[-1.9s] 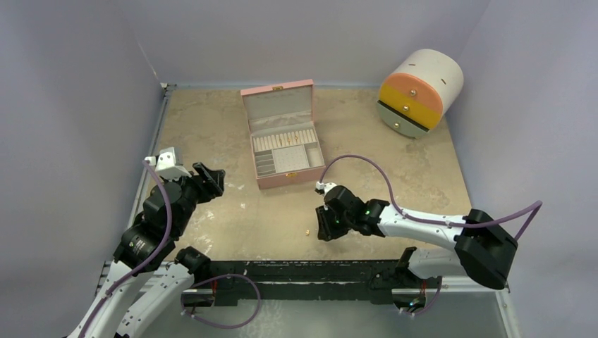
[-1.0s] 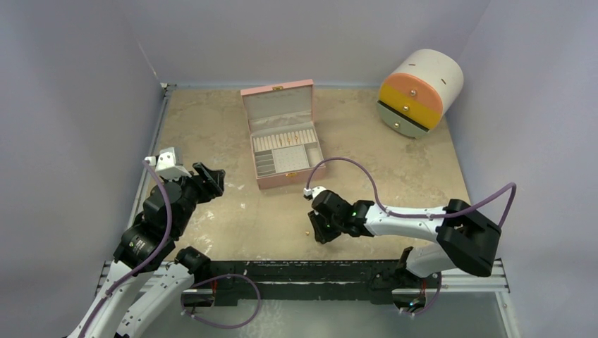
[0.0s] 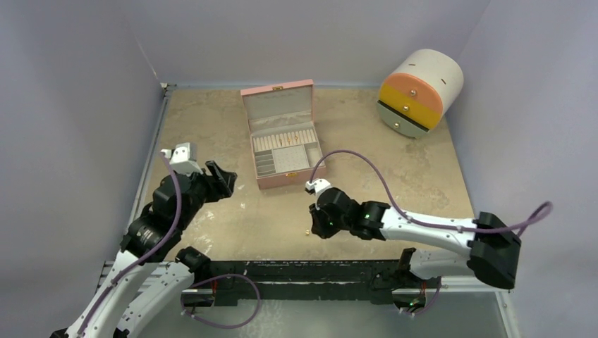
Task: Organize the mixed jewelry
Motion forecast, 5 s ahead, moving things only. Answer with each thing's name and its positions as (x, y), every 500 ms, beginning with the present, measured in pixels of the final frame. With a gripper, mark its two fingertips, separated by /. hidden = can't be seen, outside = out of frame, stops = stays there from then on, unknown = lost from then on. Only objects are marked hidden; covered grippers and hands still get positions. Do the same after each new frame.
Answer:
small gold earring: hidden hidden (283, 196) (283, 197) (282, 195) (283, 194) (283, 195) (282, 195) (282, 194) (284, 193) (285, 183)
robot's left gripper: (217, 176)/(235, 174) (257, 181)/(269, 180) (276, 184)/(282, 186) (282, 190)/(284, 193) (283, 192)/(283, 194) (283, 191)/(282, 193) (283, 191)/(282, 192) (283, 191)/(282, 192) (283, 191)/(283, 192) (283, 190)/(283, 190) (284, 181)/(284, 181)
robot's right gripper: (313, 230)/(315, 228) (301, 204)/(302, 202) (285, 195)/(286, 193) (279, 199)/(279, 196) (278, 195)/(279, 192) (283, 196)/(283, 192) (283, 197)/(283, 194) (282, 196)/(283, 193) (282, 195)/(282, 192) (282, 202)/(284, 188) (297, 205)/(301, 185)

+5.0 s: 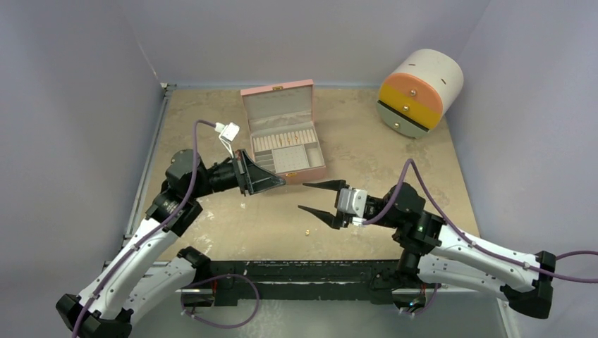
robot's left gripper: (284, 180)/(284, 180) (278, 160)/(279, 160) (272, 148)/(273, 148) (282, 139)/(284, 139) (285, 146)/(286, 146) (287, 156)/(288, 156) (284, 159)/(285, 159) stops
robot's right gripper: (298, 204)/(302, 184) (313, 196)/(326, 184) (326, 202)/(341, 197) (323, 206)/(338, 202) (322, 207)/(337, 203) stops

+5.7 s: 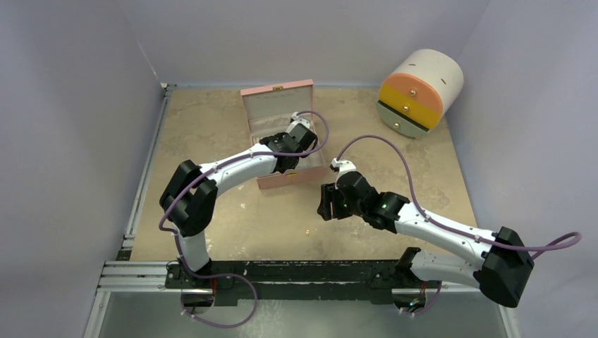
robot's left gripper: (279, 158)/(280, 158) (280, 159)/(281, 159) (277, 158)/(282, 160) (277, 158)/(285, 161) (282, 151)/(291, 154) (278, 145)/(287, 147) (279, 145)/(287, 147) (279, 145)/(288, 147) (279, 145)/(288, 147) (278, 145)/(287, 147) (269, 140)/(280, 141)
robot's right gripper: (318, 210)/(333, 206) (318, 210)/(333, 206) (317, 210)/(334, 206) (318, 210)/(333, 206) (306, 223)/(317, 218) (303, 230)/(310, 227) (304, 230)/(308, 228) (306, 230)/(308, 229) (308, 231)/(308, 231) (306, 221)/(306, 221) (312, 201)/(312, 201)

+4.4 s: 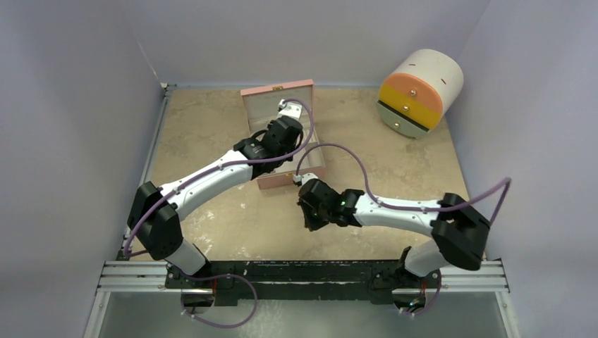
robot's left gripper: (279, 145)/(287, 147) (268, 139)/(280, 140) (289, 161)/(300, 163) (306, 169)/(312, 173) (314, 174)/(316, 178) (315, 175)/(315, 180) (315, 179)/(314, 184) (315, 182)/(315, 186) stops
robot's right gripper: (306, 224)/(306, 224) (312, 203)/(312, 203) (309, 192)/(309, 192) (313, 185)/(313, 185) stops

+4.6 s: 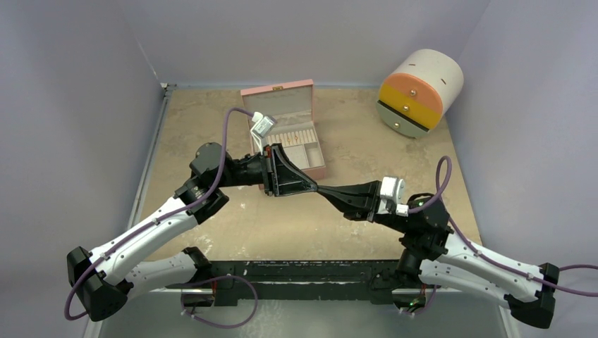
robot's left gripper: (317, 184)/(316, 186) (317, 184)/(316, 187) (317, 185)/(316, 186) (317, 185)/(317, 186) (315, 181)/(315, 182) (298, 163)/(299, 164) (279, 157)/(281, 157) (285, 150)/(287, 150) (284, 155)/(285, 156) stops
robot's right gripper: (316, 187)/(316, 187) (316, 187)/(316, 187) (317, 185)/(317, 185) (316, 186)/(317, 185) (320, 199)/(326, 182) (328, 198)/(337, 182) (322, 198)/(332, 185) (321, 198)/(331, 185) (319, 198)/(330, 186) stops

